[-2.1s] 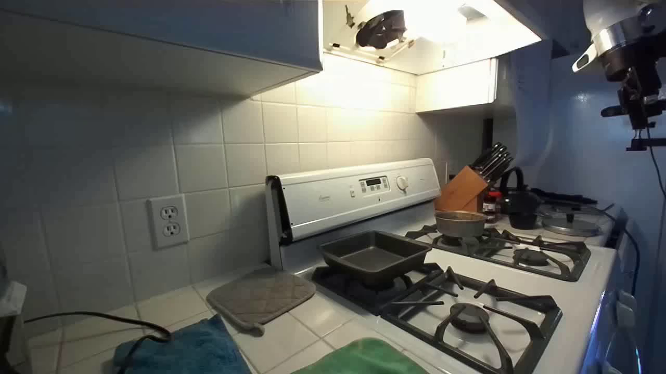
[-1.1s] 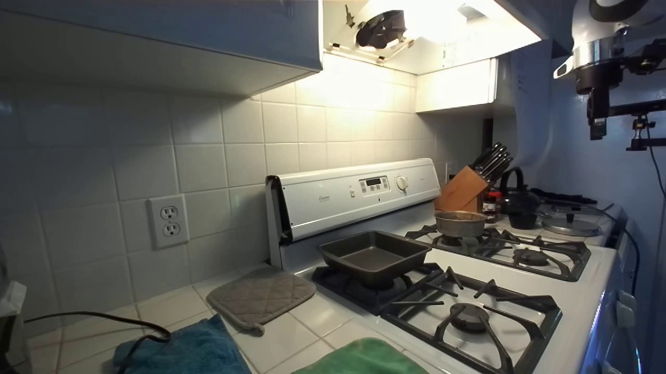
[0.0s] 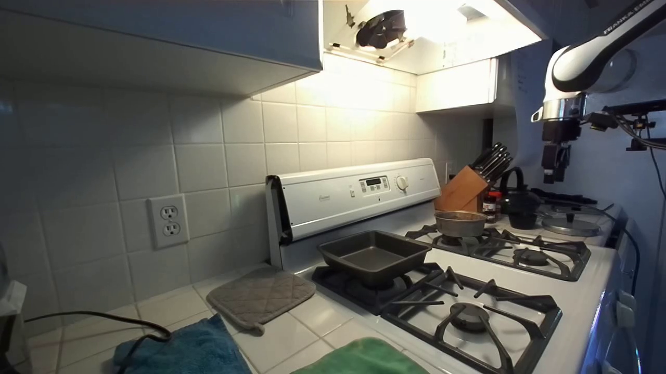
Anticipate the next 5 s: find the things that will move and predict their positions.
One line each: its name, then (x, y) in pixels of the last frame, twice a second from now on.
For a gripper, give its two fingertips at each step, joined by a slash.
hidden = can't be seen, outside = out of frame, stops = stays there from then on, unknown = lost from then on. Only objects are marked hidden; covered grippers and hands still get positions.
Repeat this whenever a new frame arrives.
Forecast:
gripper: (559, 182)/(550, 184) (555, 188)/(539, 189) (545, 188)/(522, 187) (528, 194)/(499, 190) (520, 200)/(490, 193) (512, 205)/(485, 197) (505, 212)/(479, 203) (499, 217)/(475, 208) (492, 222)/(470, 213) (487, 223)/(467, 214) (482, 225)/(467, 219)

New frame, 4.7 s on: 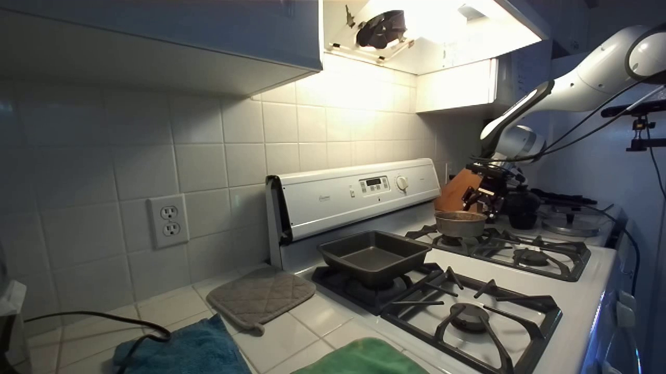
small metal saucepan: (461, 223) (459, 223) (459, 223) (462, 224) (482, 226) (498, 228) (501, 228) (504, 228) (506, 228) (506, 229) (511, 233)
gripper: (486, 224)/(466, 216) (478, 225)/(469, 221) (477, 225)/(469, 222) (477, 225)/(468, 222) (486, 225)/(475, 222) (496, 226)/(485, 224) (491, 224)/(481, 222) (491, 220)/(482, 219) (491, 221)/(482, 219) (492, 223)/(483, 222) (497, 230)/(487, 228)

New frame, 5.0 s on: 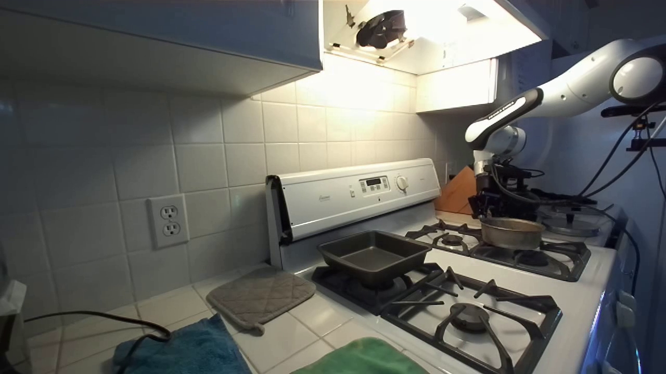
small metal saucepan: (511, 233) (523, 237) (523, 237) (523, 237) (523, 237) (526, 237) (531, 237) (537, 237) stops
gripper: (497, 230)/(487, 228) (510, 237)/(500, 235) (509, 232)/(499, 231) (511, 229)/(500, 228) (516, 226)/(492, 224) (515, 225)/(500, 224) (514, 224)/(508, 224) (518, 223)/(511, 223) (523, 222)/(516, 222) (529, 217)/(509, 218) (526, 205)/(500, 205)

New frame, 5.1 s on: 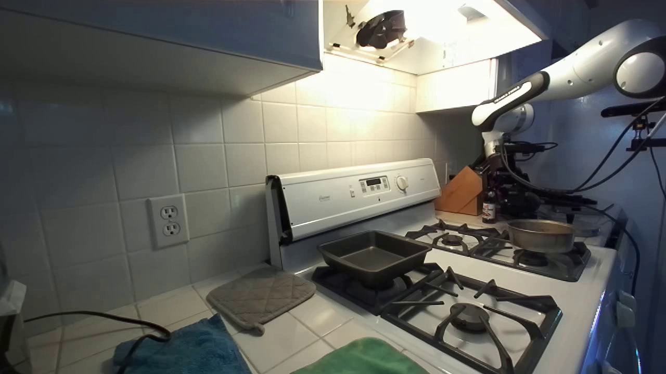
gripper: (525, 204)/(499, 204) (527, 199)/(501, 200) (547, 197)/(517, 199) (558, 201)/(527, 202) (558, 200)/(527, 200) (561, 201)/(530, 200) (556, 203)/(527, 202) (550, 206)/(521, 205) (547, 206)/(519, 206) (543, 209)/(516, 208) (541, 211)/(514, 210)

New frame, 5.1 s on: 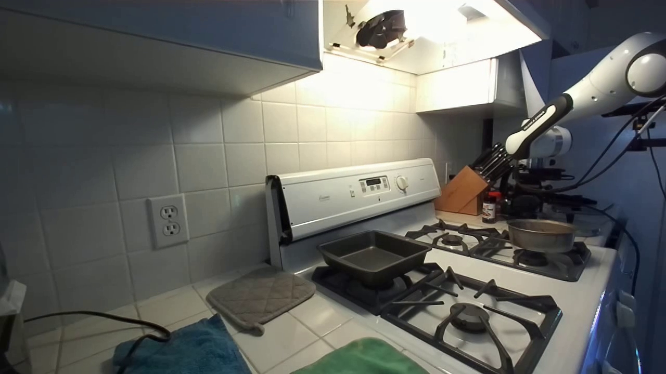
gripper: (541, 212)/(514, 210) (541, 214)/(515, 213) (540, 215)/(515, 213) (539, 215)/(516, 214) (538, 216)/(517, 215) (536, 217)/(518, 215) (536, 217)/(519, 216) (534, 217)/(520, 216) (532, 218)/(520, 217) stops

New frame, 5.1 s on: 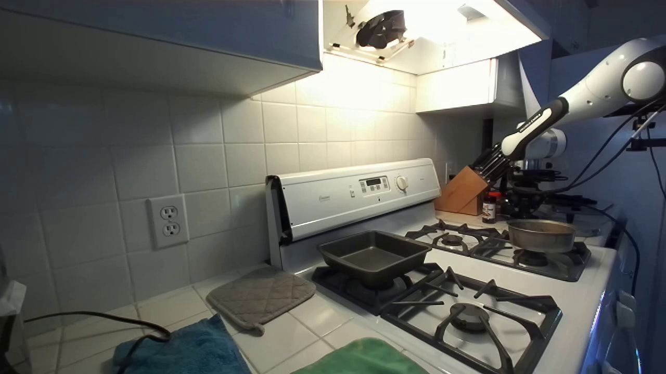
gripper: (528, 218)/(521, 217) (534, 217)/(515, 215) (526, 216)/(516, 215) (524, 216)/(517, 215) (523, 216)/(516, 215) (522, 216)/(516, 215) (520, 215)/(514, 214) (519, 213)/(512, 213) (518, 209)/(511, 209) (516, 206)/(510, 205) (512, 201)/(505, 201)

